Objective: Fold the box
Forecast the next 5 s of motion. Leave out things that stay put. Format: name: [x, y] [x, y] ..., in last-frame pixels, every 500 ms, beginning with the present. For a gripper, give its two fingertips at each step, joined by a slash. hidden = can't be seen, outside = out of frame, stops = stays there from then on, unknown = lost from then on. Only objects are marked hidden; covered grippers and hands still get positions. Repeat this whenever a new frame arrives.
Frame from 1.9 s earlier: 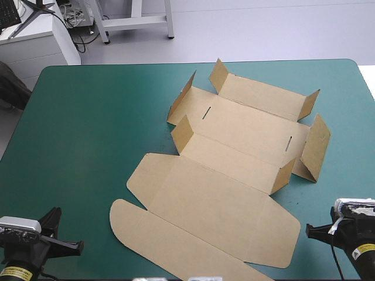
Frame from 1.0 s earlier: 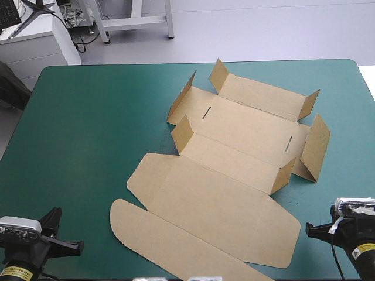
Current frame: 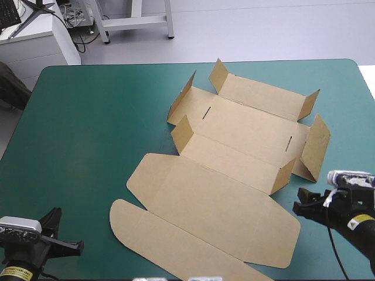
brown cardboard box: [220, 178] [220, 178] [220, 178] [224, 178] [232, 170] [222, 176] [202, 197] [205, 196] stops
right gripper: [300, 188]/[328, 190] [291, 177]/[302, 171] [278, 175]/[297, 178] [279, 166]/[288, 168] [271, 138]/[274, 136] [241, 128]/[243, 125] [203, 142]/[204, 138] [203, 140]/[204, 132] [211, 135]/[215, 118] [247, 118]/[253, 102] [290, 145]/[296, 137]

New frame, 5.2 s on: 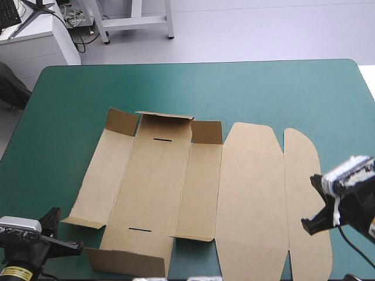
brown cardboard box: [206, 196] [206, 196] [206, 196] [206, 196] [206, 196] [206, 196] [206, 196] [207, 196] [209, 195] [221, 184] [203, 188]
left gripper: [54, 208]/[59, 208] [50, 207]/[64, 209] [44, 205]/[72, 208] [59, 195]/[80, 192] [85, 181]/[90, 169] [90, 188]/[90, 173] [103, 193]/[108, 183] [106, 188]/[108, 185] [111, 180]/[113, 178] [133, 120]/[136, 122] [164, 106]/[165, 109]
right gripper: [312, 179]/[317, 176] [312, 216]/[317, 213] [309, 222]/[314, 219] [307, 223]/[311, 221] [303, 226]/[307, 223] stops

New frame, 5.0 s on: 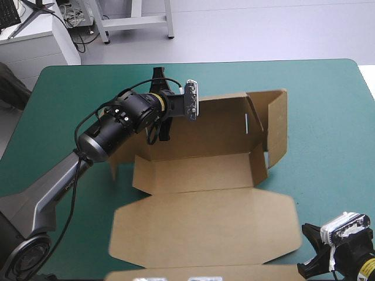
brown cardboard box: [202, 188] [191, 198] [187, 201] [185, 200] [183, 200] [182, 200] [181, 200] [180, 201] [179, 201] stops
left gripper: [167, 105]/[168, 108] [173, 116]/[173, 119] [173, 122]/[173, 125] [170, 123]/[170, 126] [168, 121]/[168, 125] [167, 123]/[167, 127] [165, 125]/[165, 129] stops
right gripper: [302, 227]/[306, 224] [302, 227]/[306, 224] [303, 226]/[306, 223] [302, 227]/[310, 222] [300, 220]/[317, 213] [295, 166]/[319, 162] [276, 114]/[298, 111] [262, 110]/[281, 109] [256, 127]/[274, 127] [251, 144]/[266, 146] [242, 154]/[256, 154]

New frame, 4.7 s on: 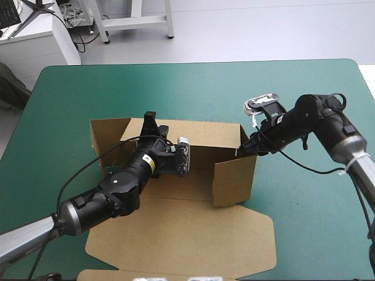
brown cardboard box: [178, 202] [177, 202] [176, 202] [177, 203] [177, 203] [178, 204] [181, 204] [201, 197] [217, 190] [225, 183] [224, 184]
left gripper: [165, 126]/[165, 129] [164, 126]/[164, 129] [164, 125]/[164, 129] [164, 125]/[164, 129] [163, 126]/[163, 129] [168, 128]/[168, 132] [168, 128]/[171, 136] [131, 110]/[142, 126] [97, 103]/[117, 122] [76, 128]/[103, 135] [65, 176]/[76, 178]
right gripper: [248, 150]/[263, 152] [239, 156]/[252, 155] [230, 162]/[240, 157] [227, 164]/[237, 159] [227, 164]/[234, 161] [225, 160]/[231, 158] [225, 149]/[230, 148] [242, 138]/[247, 137] [256, 127]/[260, 126] [259, 114]/[263, 112] [254, 118]/[258, 117]

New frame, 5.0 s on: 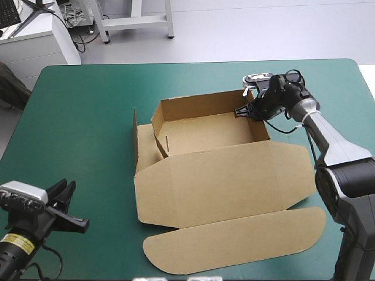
brown cardboard box: [224, 184] [223, 186] [222, 186] [222, 187] [222, 187] [221, 187] [226, 178] [236, 150] stops
left gripper: [64, 180]/[74, 182] [59, 197]/[63, 198] [57, 198]/[61, 199] [55, 198]/[60, 199] [54, 198]/[59, 199] [54, 198]/[59, 200] [53, 198]/[59, 200] [51, 196]/[61, 198] [54, 164]/[64, 165] [58, 131]/[66, 132] [69, 110]/[76, 112]
right gripper: [254, 119]/[258, 118] [253, 122]/[258, 121] [253, 124]/[262, 121] [253, 125]/[265, 122] [252, 132]/[265, 128] [254, 136]/[260, 134] [263, 124]/[268, 123] [290, 97]/[295, 96] stops

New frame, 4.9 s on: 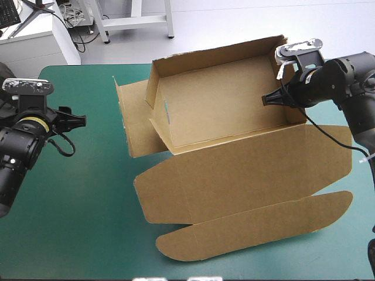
brown cardboard box: [233, 150] [233, 150] [234, 150] [237, 149] [238, 149] [239, 154] [232, 155] [222, 155] [209, 166] [198, 178] [198, 180]
left gripper: [60, 108]/[68, 108] [93, 118]/[95, 120] [125, 129]/[125, 132] [146, 125]/[146, 128] [157, 118]/[157, 121] [158, 111]/[158, 115] [157, 106]/[157, 110] [157, 107]/[152, 112] [151, 113]/[143, 117] [147, 120]/[140, 121] [150, 124]/[144, 125]
right gripper: [288, 98]/[292, 97] [288, 98]/[292, 97] [288, 98]/[293, 97] [289, 98]/[293, 97] [289, 98]/[294, 97] [284, 100]/[288, 99] [271, 99]/[276, 98] [258, 98]/[262, 97] [245, 109]/[249, 108] [236, 125]/[240, 124] [236, 131]/[241, 130]

